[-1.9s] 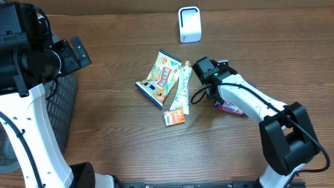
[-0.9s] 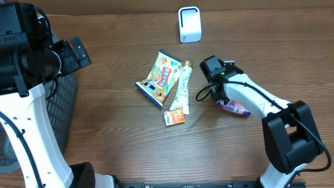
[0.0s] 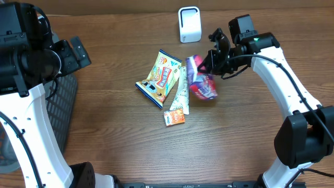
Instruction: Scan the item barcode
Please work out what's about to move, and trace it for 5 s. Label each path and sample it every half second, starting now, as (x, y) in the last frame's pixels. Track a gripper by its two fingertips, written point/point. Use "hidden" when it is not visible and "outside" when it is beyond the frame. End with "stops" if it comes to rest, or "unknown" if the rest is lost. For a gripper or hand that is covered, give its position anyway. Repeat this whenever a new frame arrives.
purple and pink Carefree pack: (201, 78) (188, 87) (206, 90) (213, 91) (214, 92) (223, 90) (236, 88) (236, 88) (220, 90) stops
robot's right gripper: (198, 71)/(198, 71) (192, 81)/(192, 81) (224, 81)/(228, 85) (232, 75)/(241, 81) (214, 83)/(221, 85) (232, 84)/(238, 86) (242, 66)/(254, 71) (256, 78)/(266, 83) (235, 84)/(246, 90) (238, 75)/(259, 83) (230, 79)/(248, 87)

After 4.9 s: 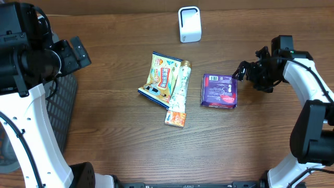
purple and pink Carefree pack: (219, 91) (219, 91) (219, 91) (219, 91) (219, 91) (218, 90) (219, 90) (233, 84) (252, 85) (268, 92) (284, 99)
robot's right gripper: (232, 78)/(251, 86) (226, 86)/(242, 94) (224, 91)/(239, 99) (224, 90)/(238, 98) (223, 82)/(234, 89) (224, 82)/(234, 90) (226, 87)/(232, 91) (236, 84)/(236, 85) (272, 85)/(275, 86) (267, 89)/(272, 90) (258, 75)/(268, 78)

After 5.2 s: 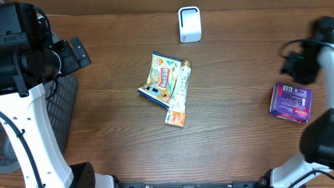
purple and pink Carefree pack: (291, 102) (291, 102) (287, 101) (283, 97) (276, 94) (254, 94) (233, 94) (229, 94) stops
robot's left gripper: (53, 72)/(85, 55) (53, 72)/(85, 55) (53, 72)/(85, 55) (53, 72)/(85, 55) (53, 72)/(85, 55) (53, 72)/(85, 55) (53, 72)/(85, 55) (53, 71)/(84, 55) (90, 59)/(117, 47) (183, 76)/(204, 74) (210, 99)/(225, 98)
robot's right gripper: (282, 74)/(293, 81) (311, 90)/(318, 101) (304, 95)/(311, 108) (291, 98)/(291, 99) (285, 87)/(285, 88) (229, 83)/(245, 87) (247, 76)/(269, 85) (255, 73)/(278, 81) (259, 69)/(283, 77) stops

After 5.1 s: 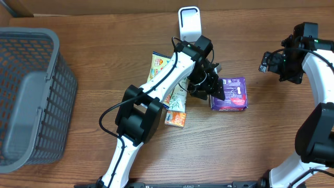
purple and pink Carefree pack: (229, 94) (229, 94) (228, 94) (224, 95) (223, 96) (223, 96) (223, 96) (226, 94) (208, 81) (168, 52) (162, 58)
robot's left gripper: (208, 98)/(222, 98) (206, 93)/(218, 92) (209, 98)/(217, 97) (210, 99)/(210, 99) (190, 72)/(190, 72) (197, 93)/(219, 92) (205, 101)/(216, 98) (218, 95)/(218, 95) (199, 84)/(199, 84) (156, 56)/(156, 56) (160, 68)/(160, 69)

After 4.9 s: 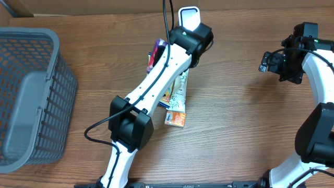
purple and pink Carefree pack: (161, 56) (168, 72) (180, 77) (200, 88) (200, 88) (200, 88) (200, 88) (199, 89) (200, 90) (203, 55) (203, 15)
robot's left gripper: (158, 65)/(158, 65) (165, 79)/(165, 79) (186, 89)/(191, 91) (180, 69)/(207, 76) (130, 63)/(156, 56) (129, 67)/(154, 59) (129, 67)/(154, 59) (129, 66)/(154, 59) (129, 66)/(155, 58) (130, 63)/(155, 55) (130, 63)/(155, 55)
robot's right gripper: (259, 69)/(283, 77) (259, 69)/(283, 77) (259, 69)/(283, 77) (259, 69)/(283, 77) (250, 64)/(270, 73) (220, 76)/(236, 88) (212, 88)/(222, 100) (202, 93)/(209, 102) (205, 96)/(207, 99) (209, 62)/(211, 64) (209, 14)/(211, 16)

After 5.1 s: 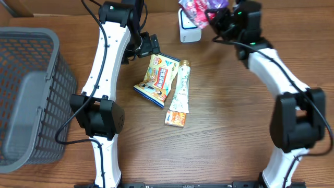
purple and pink Carefree pack: (202, 8) (189, 15) (204, 14) (254, 6) hidden hidden hidden hidden hidden hidden hidden
robot's right gripper: (204, 15)/(205, 17) (192, 23)/(193, 24) (197, 24)/(198, 25) (286, 20)/(287, 21) outside outside outside outside (325, 73)/(327, 87) (216, 66)/(229, 72) (180, 75)/(194, 77)

